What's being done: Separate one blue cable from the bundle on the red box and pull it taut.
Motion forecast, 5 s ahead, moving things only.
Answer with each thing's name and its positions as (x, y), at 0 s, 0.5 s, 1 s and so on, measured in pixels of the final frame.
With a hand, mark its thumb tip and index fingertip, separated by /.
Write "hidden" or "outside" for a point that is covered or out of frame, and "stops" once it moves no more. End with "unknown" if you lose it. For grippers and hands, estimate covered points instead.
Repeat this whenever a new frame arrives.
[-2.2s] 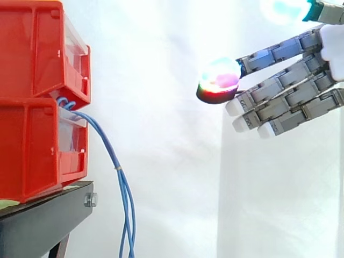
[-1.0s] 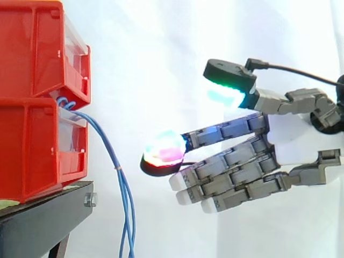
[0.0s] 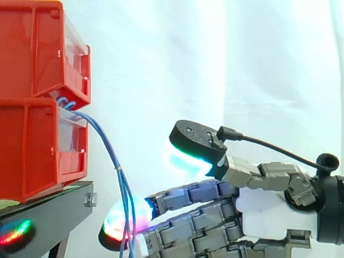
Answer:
short blue cable: (118, 167) (127, 162) (137, 157) (146, 138) (155, 120) (162, 104) (169, 98) (169, 111) (156, 129) (147, 143) (159, 141)
blue cable with yellow tie: (120, 171) (131, 167) (142, 162) (152, 145) (162, 128) (170, 115) (177, 111) (177, 121) (162, 137) (151, 150) (163, 148)
long blue cable: (118, 172) (126, 166) (133, 160) (146, 144) (160, 129) (171, 115) (178, 110) (177, 121) (161, 136) (150, 149) (162, 149)
five-fingered robot hand: (172, 155)/(115, 225) (164, 133)/(110, 200) (156, 112)/(104, 176) (157, 104)/(113, 150) (158, 97)/(122, 123) (160, 84)/(129, 103) (159, 71)/(135, 99) (154, 83)/(139, 115) (147, 105)/(129, 135) (144, 126)/(123, 151) (163, 144)/(138, 150)

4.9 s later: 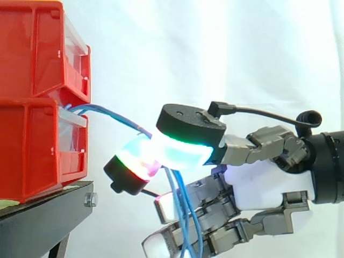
short blue cable: (155, 143) (175, 132) (178, 122) (180, 113) (182, 107) (185, 98) (178, 93) (175, 97) (171, 97) (176, 109) (180, 103)
blue cable with yellow tie: (159, 150) (180, 138) (185, 126) (188, 119) (188, 112) (188, 103) (188, 102) (186, 108) (186, 110) (182, 116) (187, 116)
long blue cable: (158, 152) (178, 139) (188, 129) (192, 122) (190, 115) (190, 105) (190, 105) (187, 110) (188, 115) (182, 118) (179, 118)
five-fingered robot hand: (158, 146)/(134, 152) (182, 137)/(155, 142) (182, 92)/(162, 134) (182, 98)/(166, 125) (186, 97)/(171, 116) (192, 91)/(181, 106) (192, 92)/(177, 106) (187, 91)/(171, 112) (184, 92)/(172, 118) (186, 109)/(173, 128) (192, 107)/(178, 119)

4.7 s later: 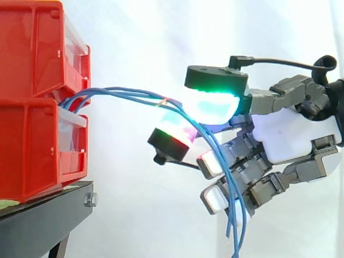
short blue cable: (177, 105) (182, 101) (183, 101) (182, 106) (180, 113) (188, 113) (199, 111) (215, 115) (214, 140) (181, 67) (179, 63)
blue cable with yellow tie: (184, 114) (188, 117) (189, 116) (188, 113) (185, 115) (191, 114) (199, 112) (191, 119) (171, 134) (147, 128) (146, 128)
long blue cable: (183, 115) (176, 120) (135, 147) (124, 154) (123, 155) (119, 155) (114, 156) (119, 158) (103, 158) (107, 160) (108, 160)
five-fingered robot hand: (188, 104)/(176, 121) (194, 108)/(180, 117) (192, 103)/(179, 117) (185, 87)/(174, 119) (183, 98)/(174, 126) (200, 103)/(192, 128) (221, 104)/(214, 128) (242, 109)/(238, 131) (236, 135)/(231, 159) (203, 56)/(187, 86) (202, 52)/(185, 82)

